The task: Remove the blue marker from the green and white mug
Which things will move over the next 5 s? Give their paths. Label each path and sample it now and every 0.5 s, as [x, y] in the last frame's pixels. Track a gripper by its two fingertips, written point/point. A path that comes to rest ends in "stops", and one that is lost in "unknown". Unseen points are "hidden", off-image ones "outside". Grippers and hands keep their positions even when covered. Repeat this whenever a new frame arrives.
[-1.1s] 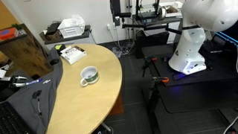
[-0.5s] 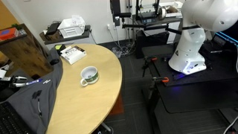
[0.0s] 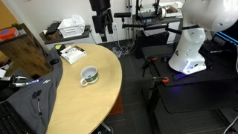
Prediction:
blue marker: [90, 77] [90, 77] [90, 77] [90, 77] [90, 77] [90, 77] [90, 77] [88, 72] [89, 65] [93, 57] [96, 54]
gripper: [110, 34]/[105, 41] [97, 55]/[85, 62] [95, 62]/[82, 68] [92, 67]/[85, 70] [91, 70]/[86, 73] [91, 73]/[86, 75] [94, 75]/[89, 77] [91, 75]/[88, 76] [85, 59]/[82, 60] [92, 52]/[89, 53] [97, 55]/[94, 55]

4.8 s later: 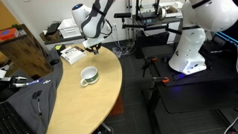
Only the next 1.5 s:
blue marker: [96, 53] [97, 57] [98, 61] [98, 64]
gripper: [97, 53]/[95, 54] [96, 57]/[94, 57] [97, 53]/[91, 54] [95, 35]/[84, 38]

